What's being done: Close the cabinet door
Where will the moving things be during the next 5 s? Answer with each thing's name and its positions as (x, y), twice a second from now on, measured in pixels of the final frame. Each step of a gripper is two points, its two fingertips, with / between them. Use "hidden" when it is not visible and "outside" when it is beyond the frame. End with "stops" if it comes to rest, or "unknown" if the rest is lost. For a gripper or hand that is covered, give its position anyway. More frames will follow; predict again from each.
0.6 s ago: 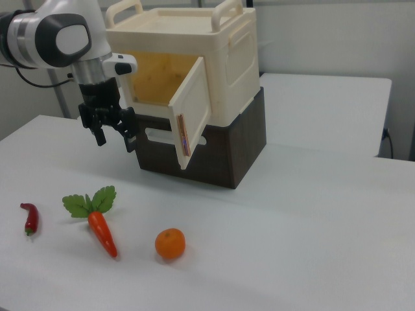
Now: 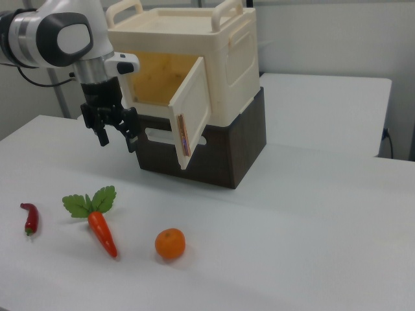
cream cabinet door: (191, 111) (191, 111) (191, 111) (191, 111) (184, 109) (174, 107) (164, 105) (164, 94) (165, 83) stops
black robot gripper: (105, 144)/(131, 151) (116, 139)/(131, 143) (127, 134)/(131, 135) (145, 82)/(149, 83) (156, 72)/(159, 72) (163, 72)/(167, 72) (171, 73)/(175, 73) (174, 71)/(178, 70) (174, 71)/(177, 71) (143, 108)/(147, 108) (117, 136)/(124, 138)

